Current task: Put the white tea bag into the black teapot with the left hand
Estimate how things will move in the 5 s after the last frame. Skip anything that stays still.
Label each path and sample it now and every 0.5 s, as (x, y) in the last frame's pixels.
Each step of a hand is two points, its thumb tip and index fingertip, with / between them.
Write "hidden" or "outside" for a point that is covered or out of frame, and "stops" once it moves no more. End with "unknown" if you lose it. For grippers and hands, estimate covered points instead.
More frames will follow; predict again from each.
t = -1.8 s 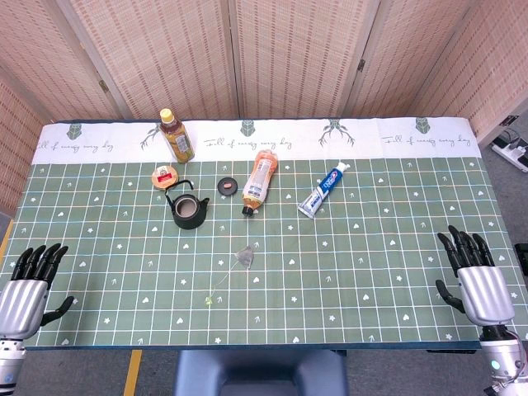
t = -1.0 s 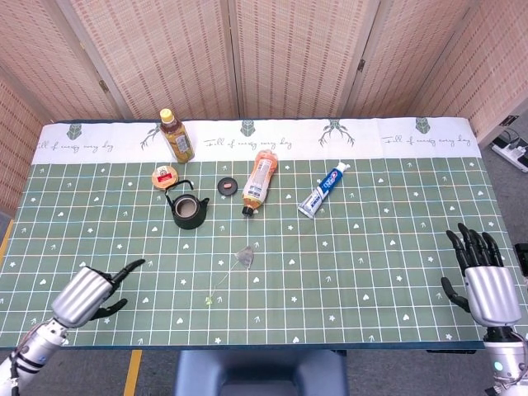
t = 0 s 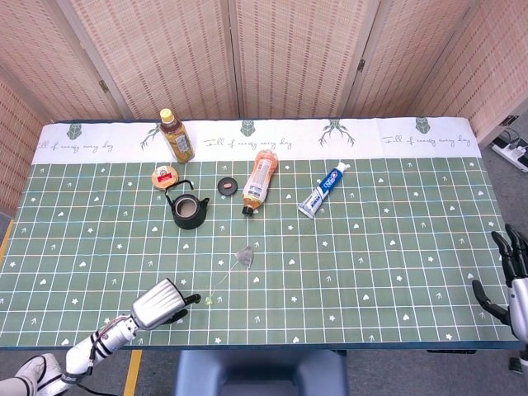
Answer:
white tea bag: (245, 257) (245, 257) (245, 257) (245, 257) (245, 257) (245, 257) (245, 257) (245, 257) (245, 257) (212, 256) (186, 248)
left robot hand: (186, 312)/(198, 301) (195, 309)/(207, 299) (203, 306)/(215, 297) (207, 304)/(219, 299) (210, 302)/(219, 296) (211, 299)/(218, 294) (210, 297)/(215, 292) (207, 293)/(213, 289) (196, 280)/(200, 275) (185, 251)/(190, 246) (175, 220)/(180, 215)
right robot hand: (475, 281)/(493, 233) (474, 280)/(492, 231) (474, 279)/(492, 231) (474, 280)/(491, 232) (475, 281)/(494, 233) (474, 281)/(492, 232) (471, 280)/(488, 232) (470, 280)/(486, 231) (466, 280)/(481, 232) (468, 282)/(485, 233) (471, 282)/(489, 232)

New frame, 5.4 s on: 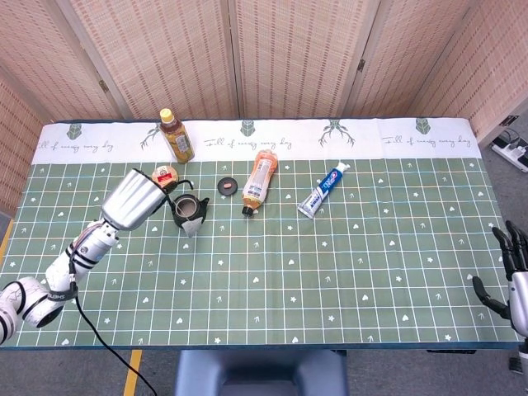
white tea bag: (191, 226) (189, 218) (185, 213) (184, 212) (183, 212) (184, 207) stops
left robot hand: (171, 191)/(175, 186) (170, 180)/(175, 174) (172, 176)/(177, 169) (180, 176)/(184, 168) (184, 163)/(189, 154) (189, 151)/(194, 142) (189, 157)/(194, 147) (178, 181)/(182, 171) (162, 219)/(174, 194) (156, 238)/(173, 205) (159, 243)/(174, 206)
right robot hand: (475, 278)/(494, 229) (478, 271)/(498, 222) (481, 266)/(503, 217) (487, 263)/(510, 214) (493, 257)/(517, 209) (496, 254)/(521, 206) (495, 254)/(519, 206) (487, 257)/(509, 209) (476, 262)/(493, 212) stops

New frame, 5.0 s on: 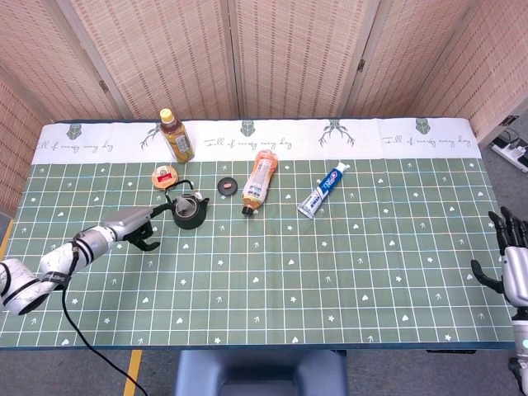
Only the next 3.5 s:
left robot hand: (158, 243)/(174, 207) (167, 231)/(180, 197) (173, 236)/(189, 202) (174, 237)/(189, 203) (175, 239)/(187, 206) (173, 235)/(192, 202) (155, 229)/(172, 191) (88, 257)/(88, 208)
right robot hand: (474, 262)/(490, 213) (478, 260)/(496, 211) (478, 259)/(497, 211) (479, 259)/(498, 210) (478, 259)/(497, 211) (478, 259)/(497, 211) (471, 263)/(487, 214) (456, 275)/(466, 226)

